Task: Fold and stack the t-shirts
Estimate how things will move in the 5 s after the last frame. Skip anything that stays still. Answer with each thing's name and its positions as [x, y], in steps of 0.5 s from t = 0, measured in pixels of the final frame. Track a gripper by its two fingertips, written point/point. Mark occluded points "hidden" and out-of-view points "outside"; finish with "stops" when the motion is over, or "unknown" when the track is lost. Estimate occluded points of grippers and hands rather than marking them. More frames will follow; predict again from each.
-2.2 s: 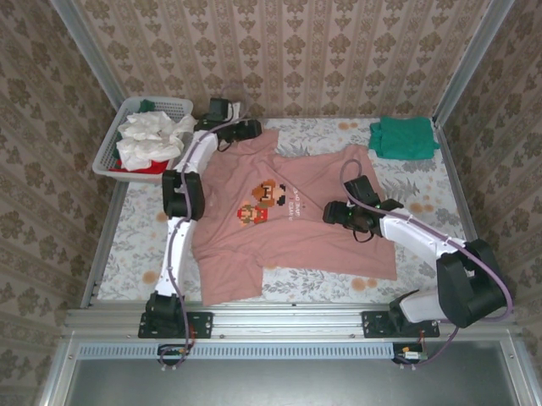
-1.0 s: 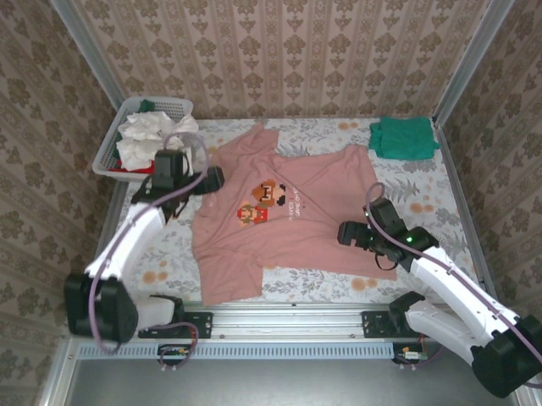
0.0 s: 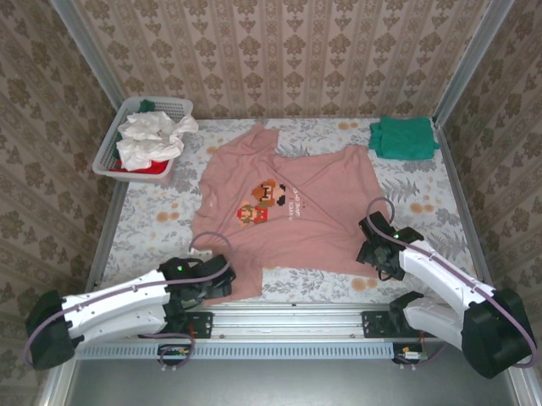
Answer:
pink printed t-shirt: [282, 215] [282, 215] [282, 215] [282, 215] [282, 215] [282, 213] [285, 206] [286, 204] [286, 199] [286, 193] [286, 188]
robot's left gripper: [197, 289]/[222, 285] [208, 292]/[217, 290] [209, 290]/[209, 290] [201, 282]/[201, 282] [201, 274]/[202, 274] [201, 263]/[201, 263] [203, 235]/[203, 235] [193, 232]/[193, 232] [195, 232]/[195, 232] [206, 200]/[207, 200] [213, 182]/[213, 182]
robot's right gripper: [368, 259]/[393, 270] [368, 261]/[387, 270] [368, 260]/[388, 268] [362, 263]/[378, 270] [351, 263]/[367, 270] [363, 262]/[366, 264] [353, 261]/[368, 267] [355, 269]/[367, 275] [364, 260]/[364, 261] [370, 220]/[370, 220] [362, 195]/[362, 195]

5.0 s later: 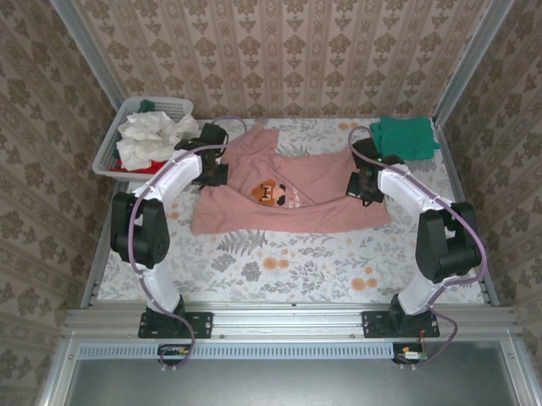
robot's left gripper: [212, 182]/[213, 182] [203, 181]/[215, 181] [211, 179]/[227, 180] [213, 222]/[225, 221] [204, 224]/[216, 222] [200, 228]/[212, 225] [192, 238]/[204, 234] [196, 220]/[209, 217] [220, 219]/[232, 217] [226, 222]/[233, 221] [233, 203]/[233, 203]
robot's right gripper: [362, 195]/[362, 195] [357, 194]/[366, 196] [333, 198]/[348, 200] [345, 198]/[364, 202] [356, 174]/[379, 180] [332, 210]/[355, 213] [351, 228]/[373, 237] [337, 205]/[360, 212] [335, 216]/[357, 222] [337, 221]/[360, 227] [337, 221]/[360, 227]

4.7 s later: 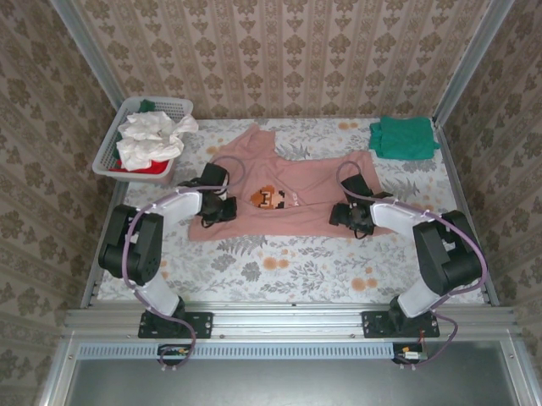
robot's left gripper: [230, 217]/[231, 217] [237, 188]/[237, 188] [232, 175]/[245, 175] [207, 211]/[221, 211] [219, 193]/[227, 192] [218, 179]/[228, 177] [213, 172]/[228, 170] [235, 158]/[249, 156] [216, 167]/[230, 163] [215, 139]/[238, 135] [222, 141]/[241, 134]
robot's right gripper: [337, 221]/[360, 227] [337, 221]/[360, 227] [339, 222]/[362, 227] [340, 221]/[364, 227] [339, 224]/[363, 229] [343, 229]/[368, 235] [345, 224]/[370, 232] [337, 215]/[361, 224] [341, 233]/[366, 242] [346, 172]/[373, 180] [347, 164]/[369, 169]

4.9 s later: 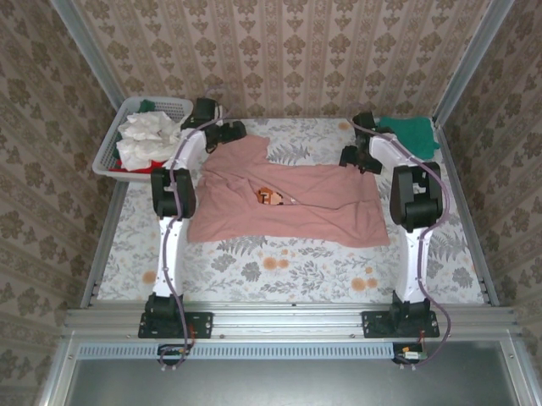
pink printed t-shirt: [283, 195] [283, 195] [283, 195] [283, 192] [284, 189] [285, 185] [286, 184] [288, 189] stops
robot's left gripper: [222, 142]/[242, 135] [225, 139]/[238, 134] [227, 144]/[230, 144] [230, 140]/[230, 140] [223, 109]/[224, 109] [220, 130]/[220, 130] [219, 154]/[219, 154] [217, 177]/[217, 177] [208, 181]/[208, 181] [203, 166]/[203, 166] [206, 165]/[206, 165]
robot's right gripper: [347, 165]/[370, 170] [346, 164]/[364, 169] [346, 165]/[358, 169] [350, 166]/[353, 167] [362, 150]/[363, 150] [365, 157]/[368, 157] [359, 165]/[364, 166] [353, 144]/[366, 148] [351, 159]/[362, 162] [352, 152]/[366, 155] [349, 146]/[365, 152]

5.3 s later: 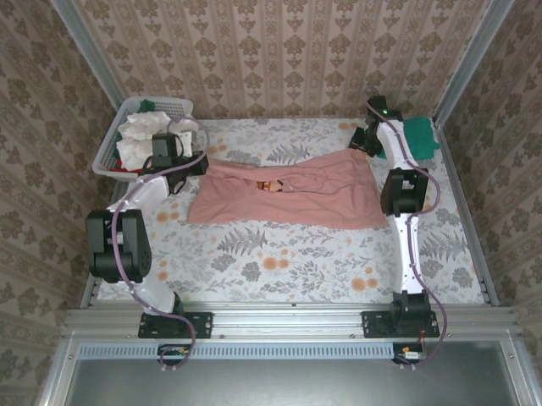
robot's left gripper: [206, 160]/[206, 160] [205, 153]/[205, 153] [201, 139]/[201, 139] [203, 171]/[203, 171] [202, 171]/[202, 171] [202, 190]/[203, 190] [188, 182]/[204, 178] [216, 173]/[228, 173] [220, 182]/[231, 183] [220, 196]/[220, 196] [214, 156]/[228, 157]
robot's right gripper: [353, 150]/[363, 154] [358, 153]/[359, 153] [372, 136]/[372, 136] [374, 160]/[374, 160] [373, 150]/[373, 150] [368, 177]/[379, 182] [355, 167]/[369, 172] [340, 175]/[351, 177] [342, 181]/[352, 182] [345, 192]/[355, 192] [345, 192]/[355, 192]

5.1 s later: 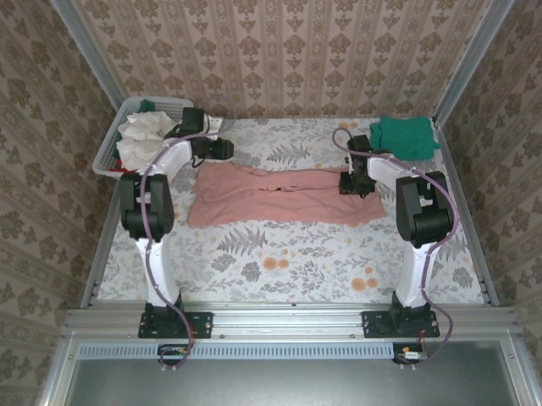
robot's left gripper: [220, 152]/[230, 153] [229, 161]/[233, 161] [223, 164]/[232, 165] [229, 166]/[230, 166] [229, 159]/[229, 159] [230, 194]/[230, 194] [225, 206]/[225, 206] [221, 205]/[221, 205] [218, 207]/[220, 207] [199, 194]/[222, 194] [215, 173]/[236, 170]
robot's right gripper: [345, 192]/[355, 192] [345, 192]/[355, 193] [345, 192]/[355, 193] [345, 192]/[355, 193] [345, 195]/[355, 195] [340, 186]/[352, 187] [337, 168]/[354, 170] [341, 182]/[356, 184] [346, 193]/[361, 194] [339, 175]/[357, 177] [330, 182]/[347, 185]

